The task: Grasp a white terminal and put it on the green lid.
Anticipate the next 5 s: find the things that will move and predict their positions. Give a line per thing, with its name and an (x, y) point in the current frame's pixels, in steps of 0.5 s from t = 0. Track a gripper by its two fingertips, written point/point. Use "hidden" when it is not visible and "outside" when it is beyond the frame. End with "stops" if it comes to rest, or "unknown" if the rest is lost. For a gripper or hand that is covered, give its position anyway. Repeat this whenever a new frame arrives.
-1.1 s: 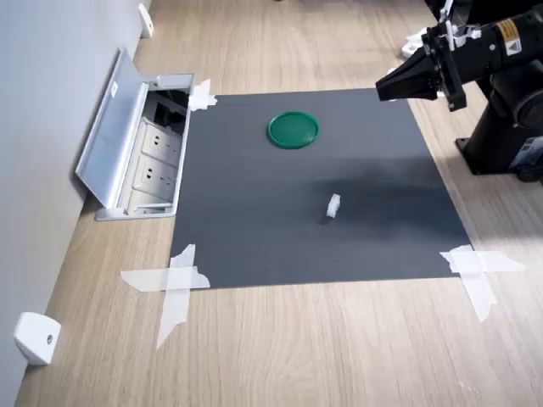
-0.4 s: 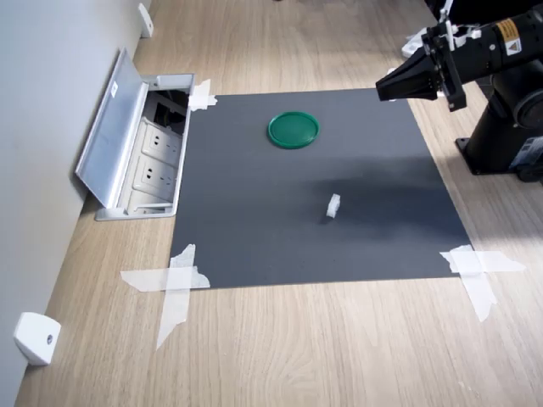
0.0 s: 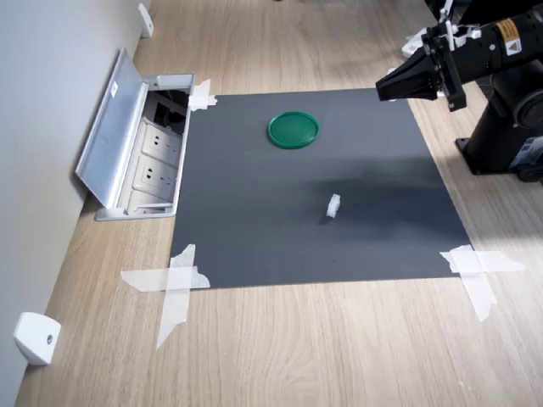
white terminal: (333, 206) (333, 206) (333, 206) (333, 206) (333, 206) (333, 206) (333, 206) (333, 206) (333, 206) (332, 189) (330, 160)
black robot gripper: (377, 86)/(380, 98) (377, 85)/(380, 96) (375, 67)/(378, 78) (349, 84)/(353, 91) (329, 104)/(339, 110) (335, 138)/(362, 148) (325, 172)/(362, 181) (317, 195)/(354, 203) (322, 205)/(352, 212) (323, 189)/(344, 195) (323, 159)/(337, 165)

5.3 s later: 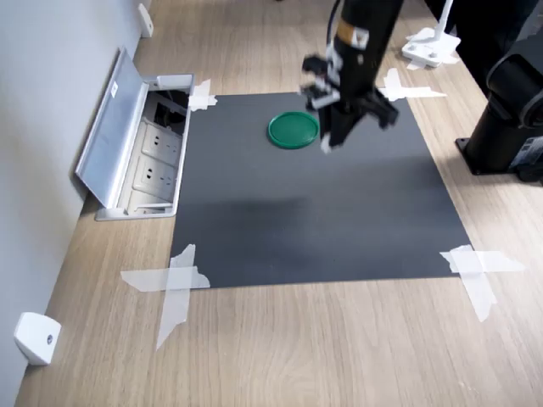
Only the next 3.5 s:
white terminal: (328, 142) (315, 132) (302, 122) (297, 120) stops
black robot gripper: (323, 142)/(333, 147) (312, 131)/(318, 137) (300, 120)/(304, 127) (295, 114)/(301, 126) (292, 103)/(300, 120) (309, 47)/(318, 61) (369, 25)/(372, 41) (385, 45)/(386, 60)

